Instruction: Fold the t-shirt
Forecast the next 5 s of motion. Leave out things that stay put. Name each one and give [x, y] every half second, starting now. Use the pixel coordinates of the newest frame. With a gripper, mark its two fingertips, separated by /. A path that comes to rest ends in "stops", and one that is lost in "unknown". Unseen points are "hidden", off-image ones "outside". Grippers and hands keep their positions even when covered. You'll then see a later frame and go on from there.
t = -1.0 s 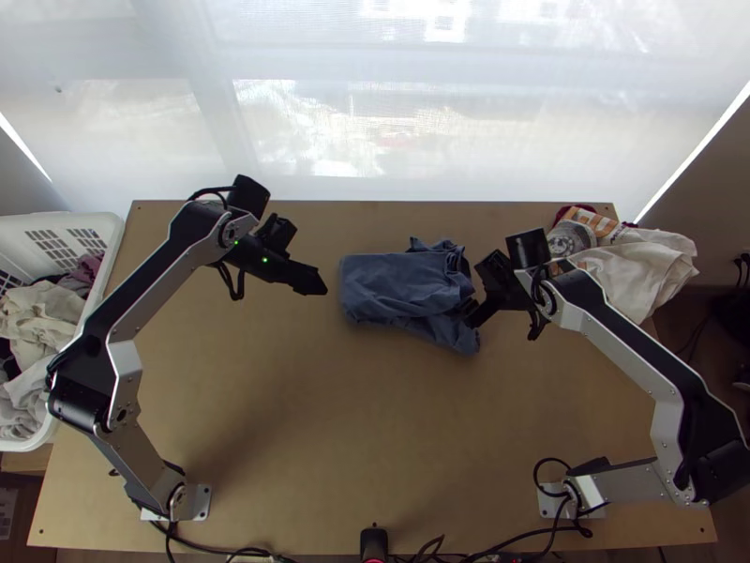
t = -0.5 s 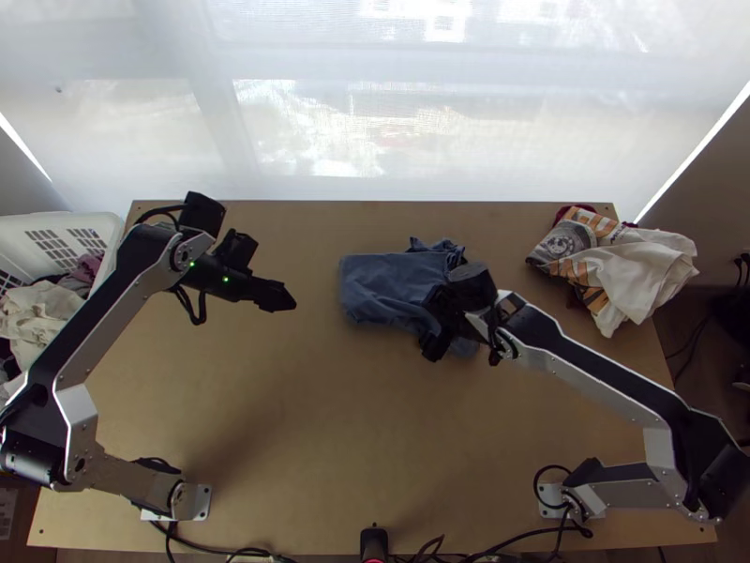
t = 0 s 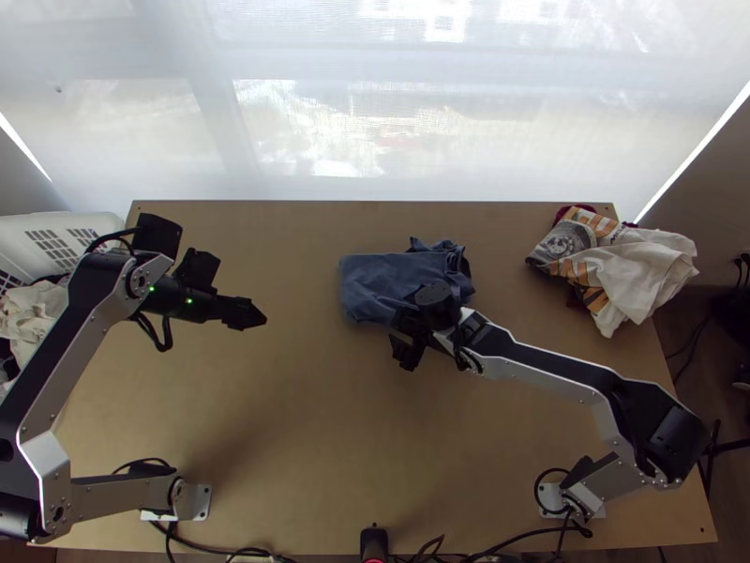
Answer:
blue t-shirt: [411, 291] [416, 289] [420, 287] [449, 262] [569, 227] [641, 224] [648, 240] [631, 247] [627, 251] stops
robot's left gripper: [236, 318]/[267, 324] [228, 323]/[259, 328] [228, 323]/[259, 329] [226, 324]/[258, 330] [223, 336]/[255, 343] [223, 344]/[254, 352] [201, 356]/[233, 362] [187, 361]/[220, 365] [192, 360]/[225, 364] [194, 370]/[226, 374] [185, 390]/[220, 392]
robot's right gripper: [387, 336]/[402, 297] [386, 323]/[401, 287] [396, 286]/[398, 283] [435, 231]/[438, 228] [570, 176]/[575, 174] [731, 185]/[737, 184] [662, 206]/[666, 206] [602, 234]/[606, 233] [597, 245]/[640, 244] [595, 218]/[641, 215] [577, 252]/[616, 251]

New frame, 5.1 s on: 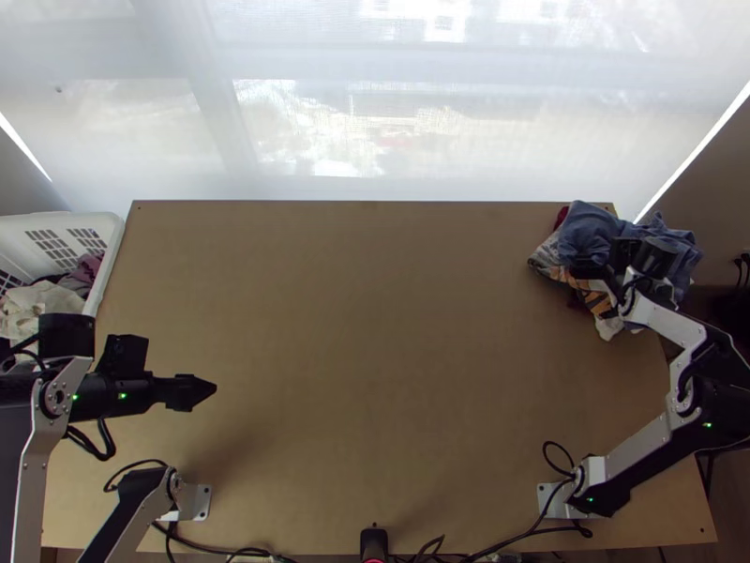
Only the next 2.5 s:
robot's left gripper: [183, 390]/[219, 392] [163, 376]/[201, 373] [120, 364]/[168, 361] [92, 359]/[143, 349] [122, 368]/[168, 360] unknown
robot's right gripper: [580, 252]/[621, 252] [600, 207]/[650, 206] [541, 273]/[596, 262] [546, 329]/[598, 324] [533, 346]/[580, 343] unknown

